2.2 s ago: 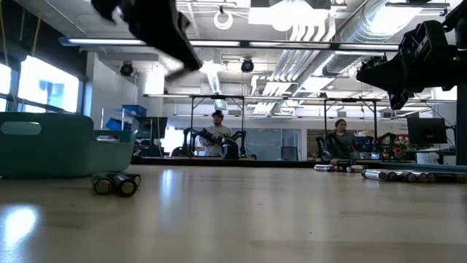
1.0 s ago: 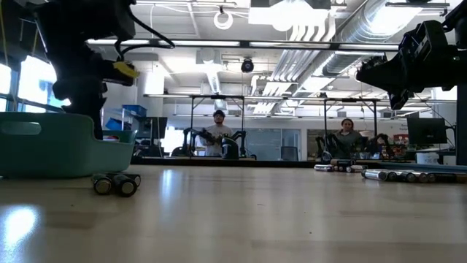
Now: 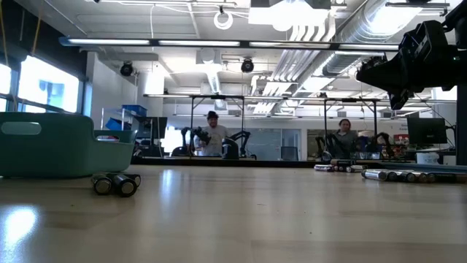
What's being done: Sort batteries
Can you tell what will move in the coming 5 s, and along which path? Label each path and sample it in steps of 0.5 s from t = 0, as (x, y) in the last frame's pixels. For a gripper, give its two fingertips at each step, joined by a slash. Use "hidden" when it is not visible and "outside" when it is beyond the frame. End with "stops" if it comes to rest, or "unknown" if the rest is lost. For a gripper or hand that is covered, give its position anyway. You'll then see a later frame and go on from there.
black and copper battery: (450, 178) (450, 178) (450, 178) (450, 178) (450, 178) (450, 178) (450, 178) (450, 178) (450, 176) (449, 168) hidden
robot's left gripper: outside (265, 52)/(268, 47) (265, 72)/(266, 70) (269, 53)/(271, 50) (259, 73)/(261, 71) (248, 81)/(251, 80) stops
robot's right gripper: (357, 78)/(357, 78) (357, 78)/(357, 78) (356, 78)/(356, 78) (355, 80)/(355, 80) (361, 72)/(361, 72) (339, 119)/(341, 120) (369, 141)/(380, 148) (441, 147)/(440, 146) (464, 177)/(460, 173) (454, 181)/(454, 180) outside

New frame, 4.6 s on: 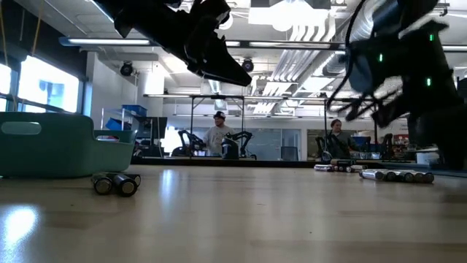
robot's left gripper: (247, 84)/(250, 83) (247, 84)/(250, 82) (248, 82)/(251, 80) (249, 80)/(252, 78) (250, 79)/(252, 77) (251, 77)/(254, 74) (251, 77)/(254, 74) (253, 74)/(256, 71) (254, 71)/(257, 68) stops
robot's right gripper: (456, 162)/(455, 161) outside outside outside outside (403, 51)/(407, 57) (351, 105)/(355, 107) (340, 126)/(351, 126) (337, 159)/(349, 156) (336, 166)/(345, 164) (337, 162)/(341, 161)

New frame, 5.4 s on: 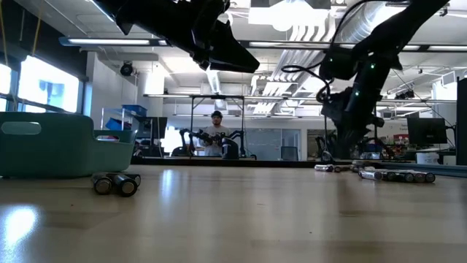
black and copper battery: (363, 164) (382, 169) (382, 170) (382, 171) (384, 155) (401, 75) hidden hidden hidden hidden hidden
dark battery: (362, 169) (387, 170) (405, 171) (410, 171) stops
robot's left gripper: (255, 70)/(258, 67) (255, 70)/(258, 67) (255, 70)/(257, 68) (254, 71)/(257, 68) (254, 71)/(257, 68) (255, 68)/(258, 65) (256, 64)/(259, 61) (257, 63)/(259, 59) (258, 60)/(261, 56) (262, 52)/(264, 48) (261, 55)/(263, 50)
robot's right gripper: (338, 151)/(340, 151) (364, 160)/(376, 162) (373, 164)/(384, 163) (378, 178)/(383, 176) (368, 162)/(368, 162) (398, 73)/(398, 74) outside outside outside (434, 70)/(436, 82) (382, 123)/(382, 123)

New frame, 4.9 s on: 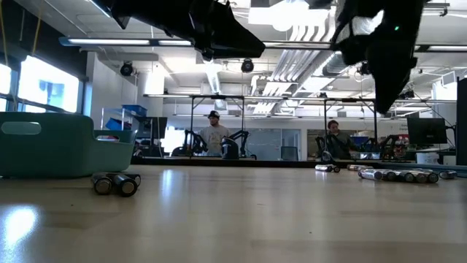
silver battery: (359, 168) (359, 168) (359, 168) (359, 168) (359, 168) (359, 168) (355, 170) (349, 171) stops
dark battery: (412, 172) (412, 172) (411, 172) (410, 172) (409, 172) (373, 172) (371, 172) (374, 172) (368, 128) (387, 60) hidden
silver battery: (426, 177) (426, 177) (429, 177) (432, 177) (435, 178) (448, 178) (452, 178) stops
robot's right gripper: (380, 114)/(383, 115) (402, 163)/(396, 156) (396, 166)/(394, 160) (396, 169)/(394, 166) (402, 175)/(401, 172) (400, 179)/(399, 176) (390, 165)/(390, 164) (375, 178)/(372, 175) (361, 155)/(361, 155) (453, 19)/(452, 22) outside

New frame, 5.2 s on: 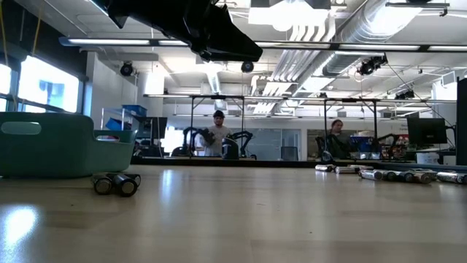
robot's left gripper: (259, 58)/(261, 55) (259, 58)/(261, 55) (258, 59)/(261, 55) (258, 59)/(261, 55) (258, 59)/(261, 56) (258, 59)/(261, 56) (258, 60)/(260, 57) (257, 61)/(260, 57) (257, 62)/(259, 57) (257, 61)/(259, 56) (247, 38)/(248, 39)
robot's right gripper: outside outside outside (398, 72)/(403, 84) (408, 156)/(421, 161) (415, 177)/(427, 180) (422, 180)/(423, 180) (392, 61)/(392, 62) outside outside outside

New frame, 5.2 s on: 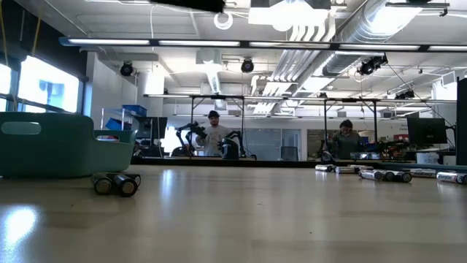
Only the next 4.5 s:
black battery: (125, 180) (128, 180) (130, 180) (132, 180) (166, 175) (242, 105) (245, 35) (243, 7) (242, 1) hidden
robot's left gripper: (224, 7)/(223, 9) (128, 98)/(96, 93) (134, 151)/(114, 154) (137, 188)/(119, 193) (168, 178)/(165, 179) (244, 108)/(244, 108) (249, 35)/(249, 32) (248, 4)/(248, 0) outside outside
robot's right gripper: outside (310, 11)/(311, 28) (329, 13)/(325, 31) (327, 15)/(323, 32) (325, 21)/(321, 36) (277, 102)/(280, 105) (260, 29)/(264, 40) outside outside outside

